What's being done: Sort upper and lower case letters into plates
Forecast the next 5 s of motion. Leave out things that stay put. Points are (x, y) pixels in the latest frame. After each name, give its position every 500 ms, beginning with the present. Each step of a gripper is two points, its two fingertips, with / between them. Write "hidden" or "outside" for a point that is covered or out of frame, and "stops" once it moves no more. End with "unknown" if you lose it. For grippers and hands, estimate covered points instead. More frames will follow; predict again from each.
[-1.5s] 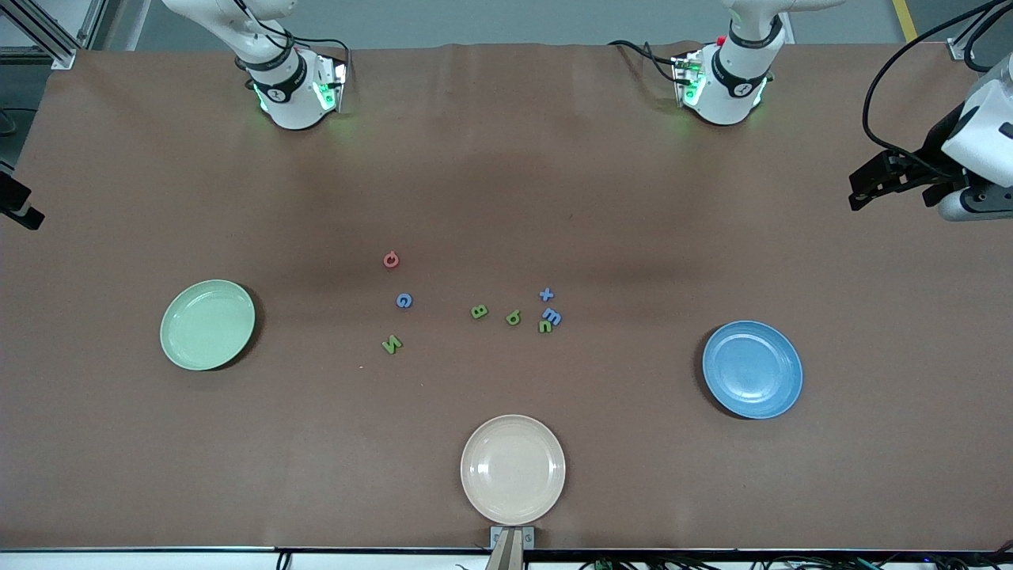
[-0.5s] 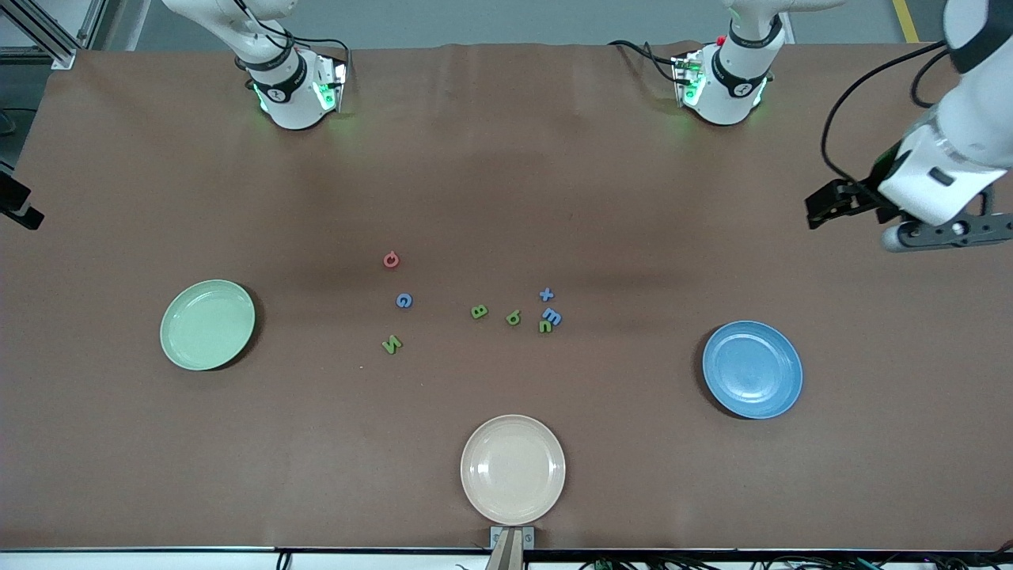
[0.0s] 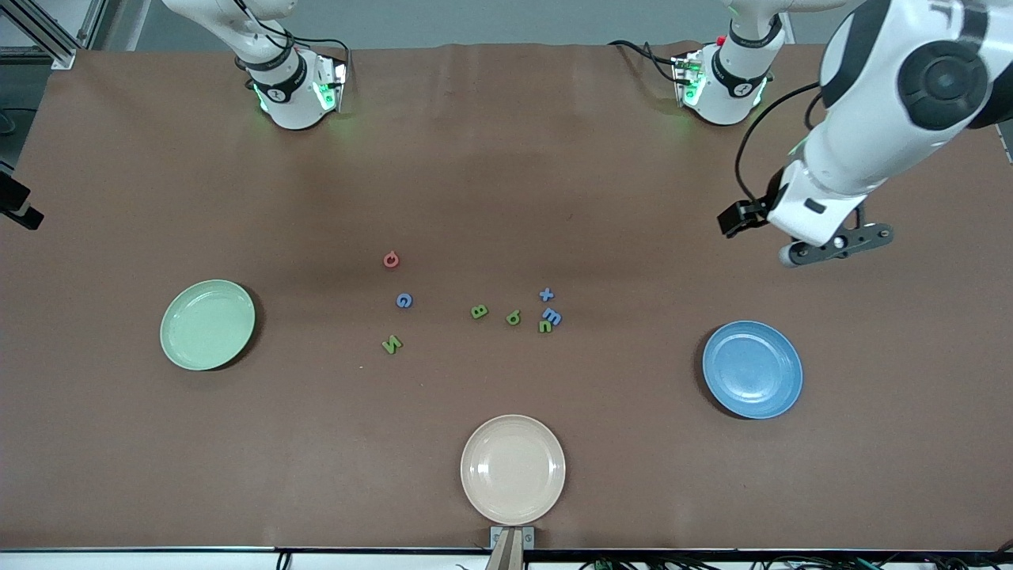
robot's left gripper: (725, 233)/(781, 218) (687, 241)/(737, 222) (662, 250)/(708, 228) (628, 258)/(667, 233) (588, 263)/(620, 235) (553, 285)/(578, 260) (538, 292)/(560, 274) (540, 290)/(560, 275) (542, 291)/(554, 281) (546, 303)/(555, 296) (589, 337)/(598, 328)
robot's right gripper: outside/(37, 224) outside/(37, 224) outside/(55, 236) (61, 261)/(123, 262) (147, 278)/(204, 277) (260, 284)/(311, 285) (334, 306)/(378, 305) (372, 329)/(413, 317) (370, 339)/(408, 321) (374, 344)/(411, 325) (377, 349)/(409, 331)

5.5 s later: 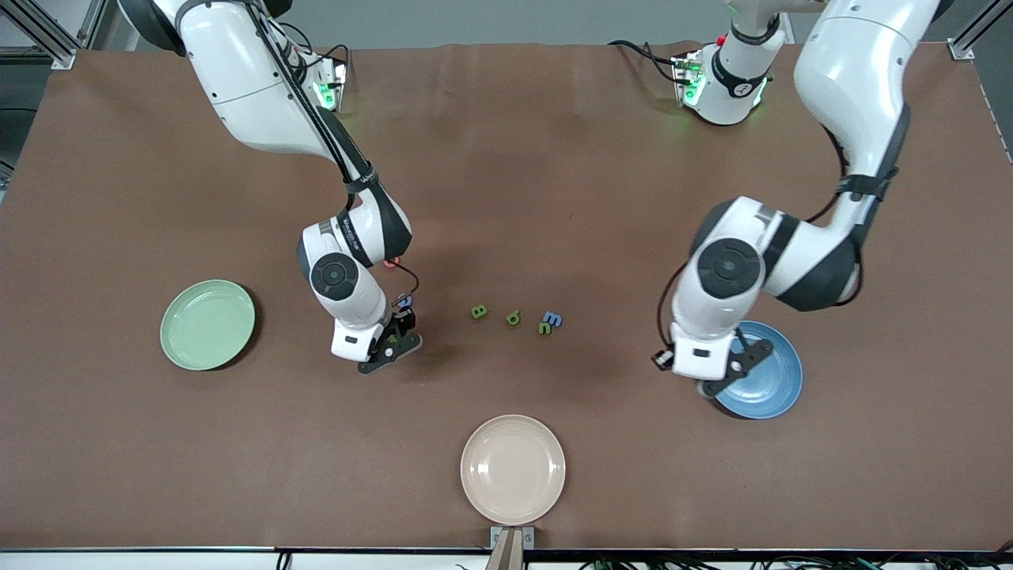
robot's left gripper: (680, 357)/(691, 349) (761, 347)/(774, 341) (762, 342)/(774, 336) (740, 356)/(774, 338) (640, 342)/(675, 317) (575, 329)/(602, 299) (560, 328)/(583, 296) (565, 327)/(581, 299) (561, 324)/(575, 298) (551, 321)/(563, 301) (559, 326)/(565, 316)
robot's right gripper: (381, 349)/(404, 336) (385, 350)/(398, 342) (312, 346)/(326, 338) (226, 324)/(241, 318) (191, 315)/(206, 311) (205, 316)/(219, 312) (202, 315)/(241, 307) (341, 281)/(382, 291) (420, 274)/(444, 304) (453, 295)/(471, 328) (466, 296)/(482, 324)

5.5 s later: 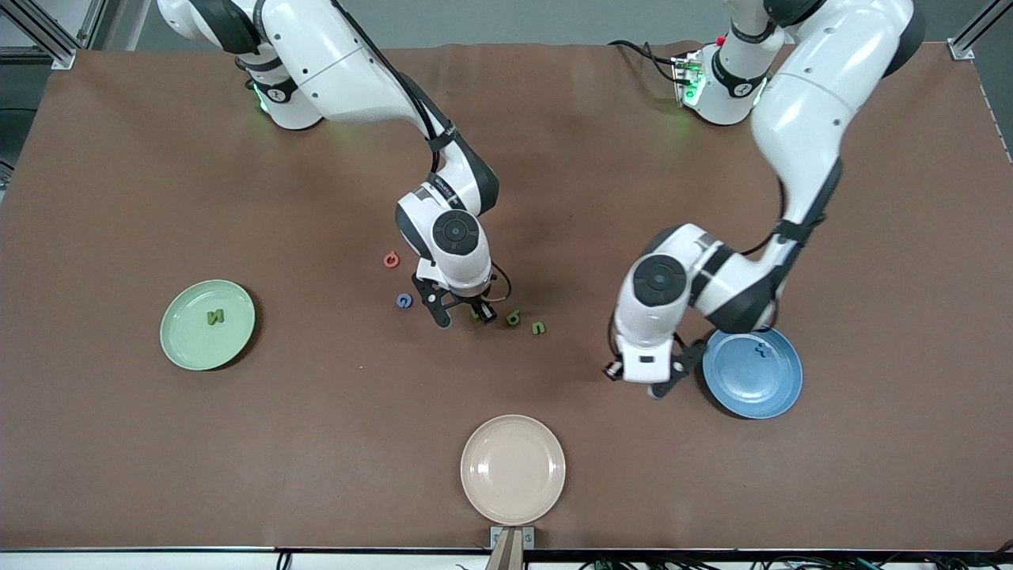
green letter B: (478, 312) (478, 312) (478, 312) (473, 309) hidden hidden hidden (231, 320) stops
robot's left gripper: (624, 365)/(632, 355) (721, 358)/(732, 351) (757, 349)/(769, 343) (749, 348)/(760, 343) (732, 351)/(756, 340) (693, 358)/(734, 343) (624, 338)/(668, 329) (552, 298)/(593, 292) (531, 297)/(569, 290) (534, 312)/(565, 306) (529, 320)/(557, 314)
robot's right gripper: (471, 294)/(485, 316) (471, 295)/(483, 315) (478, 301)/(484, 310) (471, 297)/(478, 305) (380, 295)/(391, 301) (258, 299)/(270, 301) (214, 311)/(225, 311) (224, 317)/(235, 316) (227, 315)/(267, 313) (346, 291)/(389, 292) (386, 298)/(426, 304)

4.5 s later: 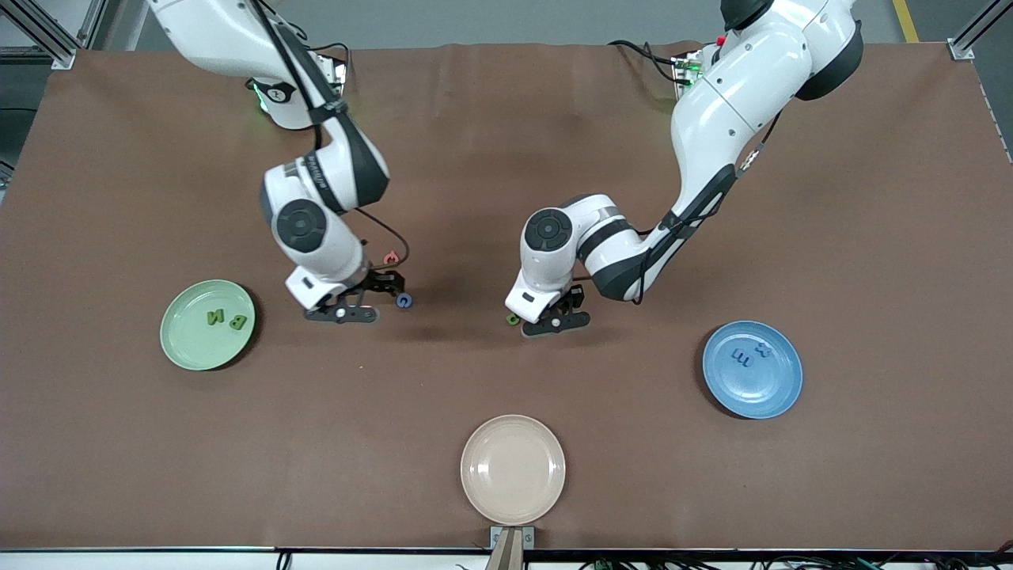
blue letter G: (404, 301) (404, 301) (404, 301) hidden hidden hidden hidden (179, 314) (188, 316) stops
robot's left gripper: (534, 312)/(565, 306) (529, 320)/(557, 314) (538, 324)/(549, 321) (559, 342)/(571, 339) (656, 379)/(668, 374) (728, 366)/(740, 360) (718, 369)/(748, 355) (640, 358)/(679, 337) (534, 311)/(569, 291) (510, 317)/(535, 298) (505, 318)/(525, 296)
robot's right gripper: (346, 291)/(390, 292) (386, 298)/(426, 304) (386, 295)/(420, 301) (397, 297)/(413, 300) (394, 296)/(407, 299) (301, 305)/(317, 306) (211, 307)/(226, 306) (172, 308)/(187, 307) (181, 315)/(198, 313) (213, 295)/(256, 294) (330, 263)/(372, 265)

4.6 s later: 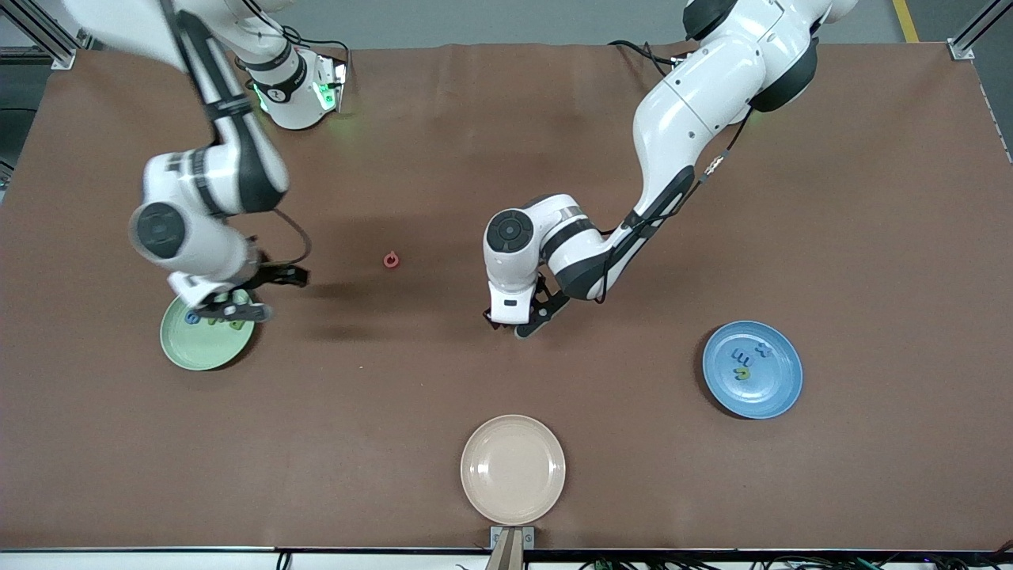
red letter Q: (391, 260) hidden hidden hidden hidden hidden hidden hidden hidden (206, 340) (207, 341)
robot's left gripper: (507, 318)/(530, 298) (507, 319)/(526, 297) (511, 320)/(524, 304) (514, 323)/(524, 311) (567, 359)/(580, 346) (651, 381)/(668, 370) (702, 357)/(720, 349) (745, 347)/(763, 340) (741, 337)/(759, 330) stops
robot's right gripper: (254, 281)/(297, 283) (350, 259)/(392, 262) (369, 262)/(408, 263) (377, 261)/(404, 262) (385, 262)/(400, 262) (378, 258)/(393, 259) (278, 285)/(295, 284) (202, 309)/(219, 308) (186, 333)/(203, 332) (189, 343)/(206, 343) (184, 335)/(218, 334)

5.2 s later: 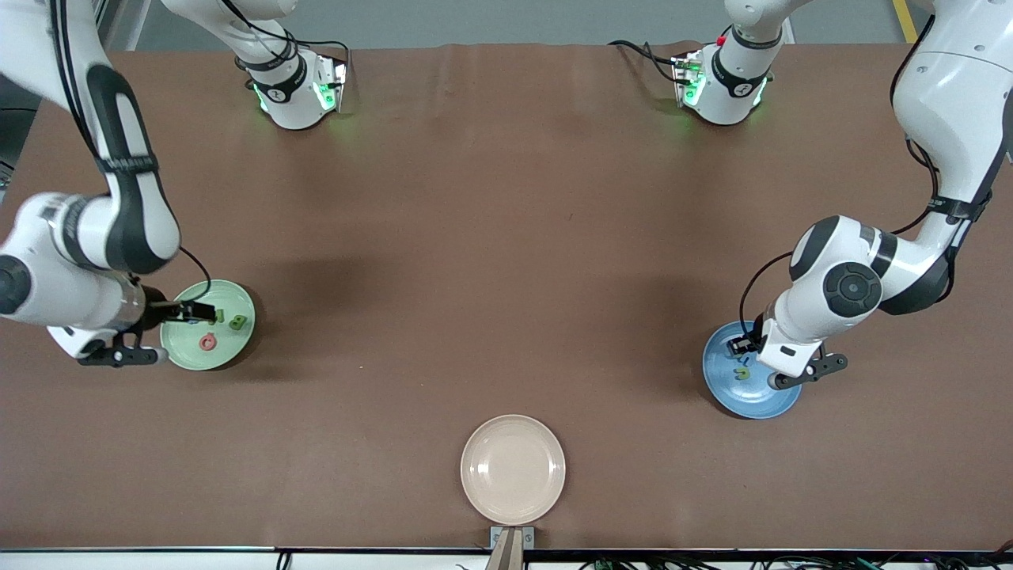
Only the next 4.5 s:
robot's left gripper: (740, 342)/(762, 334) (772, 384)/(816, 367) (829, 373)/(884, 357) (839, 339)/(899, 323) (854, 301)/(920, 291) (878, 249)/(949, 242) (862, 223)/(931, 217) (863, 211)/(932, 205) (855, 209)/(923, 205) (847, 191)/(914, 187)
robot's right gripper: (167, 318)/(212, 317) (98, 235)/(155, 235) (21, 196)/(90, 196) (7, 196)/(77, 197) stops

